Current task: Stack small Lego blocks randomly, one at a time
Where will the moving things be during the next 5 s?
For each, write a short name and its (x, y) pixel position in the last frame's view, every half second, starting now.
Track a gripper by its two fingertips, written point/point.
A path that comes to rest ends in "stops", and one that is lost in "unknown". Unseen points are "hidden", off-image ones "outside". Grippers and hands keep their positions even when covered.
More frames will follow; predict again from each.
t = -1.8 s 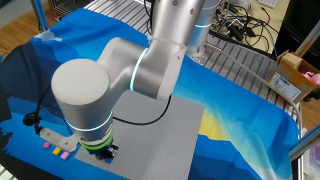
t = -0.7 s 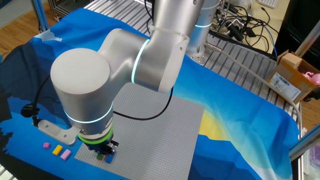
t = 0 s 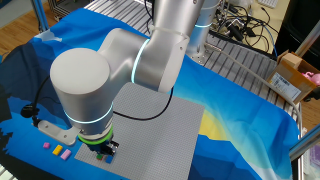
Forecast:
gripper: (101, 152)/(101, 152) (101, 152)/(101, 152) (99, 152)/(98, 152) (93, 155)/(84, 151) (84, 158)/(74, 152) (80, 155)/(70, 150) (74, 157)/(63, 152) (74, 155)/(64, 150) (70, 156)/(65, 154) stops

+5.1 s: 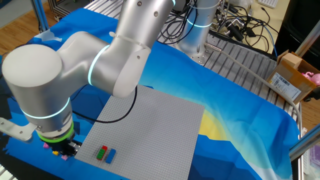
light pink Lego brick: (66, 156) (66, 155) (66, 155) (66, 155) (76, 157) (89, 155) (102, 156) (104, 157) (108, 158) stops
gripper: (69, 154)/(64, 152) (69, 155)/(64, 153) (69, 156)/(64, 154) (69, 155)/(66, 154) (80, 159)/(76, 157) (95, 157)/(91, 155) (105, 155)/(102, 153) (111, 157)/(107, 155) stops

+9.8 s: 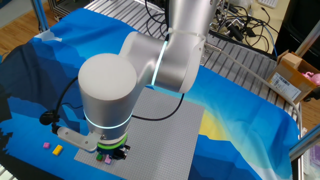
gripper: (112, 157)/(107, 155) (109, 156)/(108, 155) (109, 158)/(109, 158) (109, 154)/(109, 154) (111, 154)/(111, 154) (110, 153)/(110, 153) (106, 155)/(106, 155) (107, 155)/(107, 155) (107, 156)/(107, 156) (106, 154)/(106, 154) (105, 152)/(105, 152)

